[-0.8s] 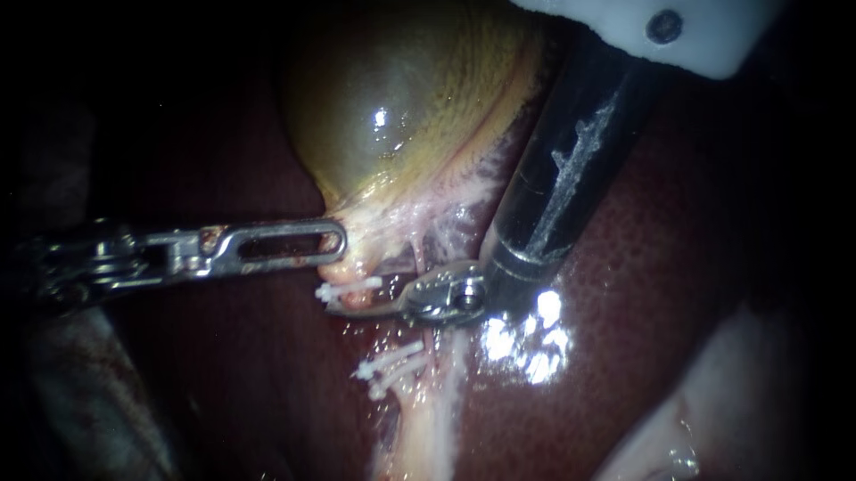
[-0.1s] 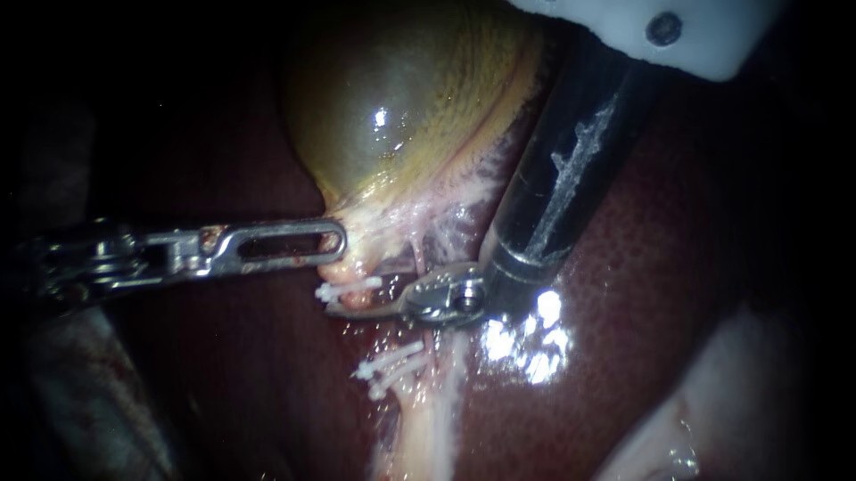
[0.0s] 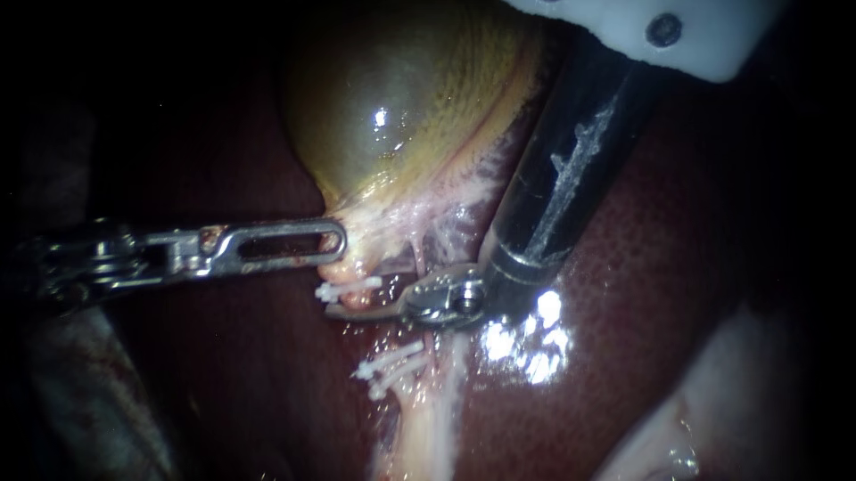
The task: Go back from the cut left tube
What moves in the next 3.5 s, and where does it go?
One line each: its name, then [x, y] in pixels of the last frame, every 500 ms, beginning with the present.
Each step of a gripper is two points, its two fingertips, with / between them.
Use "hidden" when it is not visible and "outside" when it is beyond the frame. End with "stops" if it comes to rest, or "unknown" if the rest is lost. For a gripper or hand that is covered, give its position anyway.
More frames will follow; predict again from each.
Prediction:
yellow-green gallbladder: [405, 118] [405, 118] [405, 118] [404, 117] [403, 116] [406, 115] [414, 116] [423, 118]
white surgical clip: [348, 289] [348, 289] [348, 289] [345, 288] [343, 287] [348, 287] [368, 294] [392, 305]
left gripper: [345, 238]/[344, 244] [345, 238]/[344, 244] [345, 238]/[344, 244] [343, 237]/[341, 243] [340, 235]/[339, 242] [345, 235]/[344, 242] [364, 242]/[363, 249] [387, 251]/[385, 259]
right gripper (scissors): [329, 310]/[325, 315] [326, 321]/[322, 335] [336, 311]/[318, 361] [402, 286]/[386, 338] [468, 260]/[453, 315] [501, 242]/[484, 298] [514, 232]/[495, 289] [510, 232]/[492, 289]

